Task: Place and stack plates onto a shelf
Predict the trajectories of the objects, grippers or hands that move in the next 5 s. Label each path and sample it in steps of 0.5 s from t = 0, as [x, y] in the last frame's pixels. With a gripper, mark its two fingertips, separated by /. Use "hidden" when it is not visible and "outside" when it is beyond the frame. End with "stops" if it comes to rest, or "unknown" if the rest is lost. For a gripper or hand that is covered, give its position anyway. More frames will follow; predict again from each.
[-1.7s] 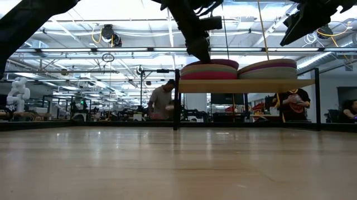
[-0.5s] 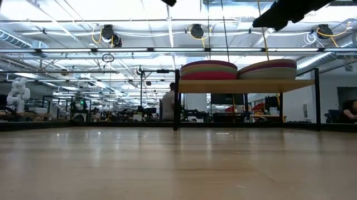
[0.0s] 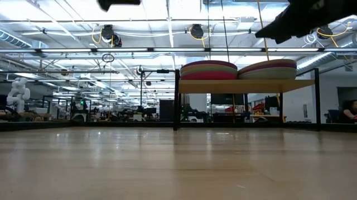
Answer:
robot's left gripper: [142, 2]/outside [104, 23]/[102, 20] [85, 36]/[82, 33] [79, 39]/[76, 37] [76, 41]/[73, 39] [74, 33]/[74, 33] [78, 39]/[78, 39] [72, 35]/[72, 35] [81, 41]/[81, 41] stops
robot's right gripper: [257, 35]/[257, 35] [269, 56]/[269, 56] [280, 56]/[280, 56] [286, 58]/[286, 58] [289, 58]/[289, 58] [292, 48]/[292, 48] [293, 50]/[293, 50] [291, 54]/[291, 54] [290, 58]/[290, 58] [291, 57]/[291, 57] [287, 55]/[287, 55]

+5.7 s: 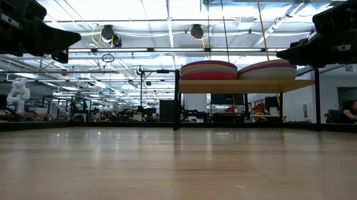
robot's left gripper: [79, 37]/[79, 37] [83, 44]/[83, 44] [76, 43]/[76, 42] [76, 39]/[76, 39] [85, 46]/[85, 46] [82, 44]/[81, 44] stops

